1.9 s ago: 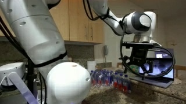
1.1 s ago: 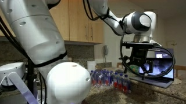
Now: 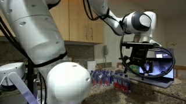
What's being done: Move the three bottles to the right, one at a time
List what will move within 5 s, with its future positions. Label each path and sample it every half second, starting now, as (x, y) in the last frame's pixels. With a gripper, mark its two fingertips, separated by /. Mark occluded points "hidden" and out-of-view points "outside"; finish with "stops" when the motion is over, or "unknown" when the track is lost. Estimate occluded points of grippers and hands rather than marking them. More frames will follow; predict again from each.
gripper: (142, 80)/(126, 74) (142, 77)/(126, 72) (140, 65)/(125, 63) (138, 62)/(124, 62) (138, 62)/(125, 62) (134, 59)/(122, 59) (127, 55)/(118, 56) (125, 65)/(117, 65) (125, 66)/(117, 65) (127, 74)/(120, 71) (128, 75)/(121, 73)

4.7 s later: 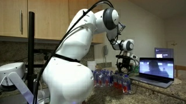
gripper: (128, 75)/(120, 73) (128, 75)/(121, 72) (130, 75)/(124, 73) (130, 77)/(123, 75) (128, 77)/(124, 76) (125, 77)/(125, 77) (125, 77)/(123, 77) (128, 76)/(123, 75) (131, 76)/(124, 75) (131, 77)/(124, 76) (128, 77)/(125, 77)

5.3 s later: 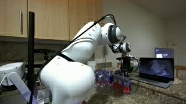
Fiji water bottle with blue cap: (127, 85) (127, 85) (127, 85) (127, 85) (127, 85) (127, 85) (127, 85) (127, 85) (129, 85) (134, 86) (143, 89)
gripper: (128, 77)/(125, 77) (127, 77)/(125, 76) (128, 75)/(126, 75) (129, 75)/(124, 74) (130, 75)/(122, 74) (130, 77)/(123, 76) (128, 77)/(125, 77) (128, 77)/(125, 77) (129, 76)/(127, 75) (135, 76)/(132, 76) (144, 77)/(140, 77)

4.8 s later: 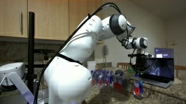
Fiji water bottle with blue cap: (138, 87) (150, 92) (158, 95) (164, 98) (164, 99) (162, 98) (161, 98) stops
gripper: (140, 77)/(137, 76) (151, 79)/(147, 78) (163, 83)/(158, 82) (167, 86)/(161, 85) (167, 86)/(161, 85) (165, 86)/(159, 84) (164, 86)/(159, 84) (168, 85)/(155, 82) (165, 81)/(151, 78) (147, 73)/(136, 71) (130, 71)/(121, 69)

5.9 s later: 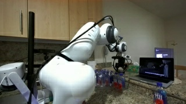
Fiji water bottle with blue cap: (121, 82) (122, 82) (122, 82) (121, 82) (122, 82) (122, 82) (124, 82) (129, 83) (135, 86) (142, 90) (146, 92)
gripper: (124, 73)/(118, 72) (125, 74)/(119, 73) (124, 74)/(120, 74) (125, 75)/(119, 73) (124, 75)/(120, 75) (123, 75)/(121, 75) (124, 75)/(122, 74) (130, 73)/(128, 73) (139, 75)/(136, 75) (145, 79)/(142, 79) (149, 81)/(145, 81)

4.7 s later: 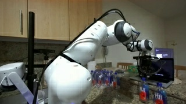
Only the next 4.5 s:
Fiji water bottle with blue cap: (144, 91) (147, 92) (149, 93) stops
gripper: (147, 80)/(143, 80) (150, 82)/(146, 81) (152, 82)/(148, 82) (152, 83)/(148, 82) (153, 82)/(149, 81) (154, 82)/(146, 80) (155, 82)/(144, 79) (152, 77)/(142, 75) (133, 70)/(125, 68) (119, 69)/(113, 68)

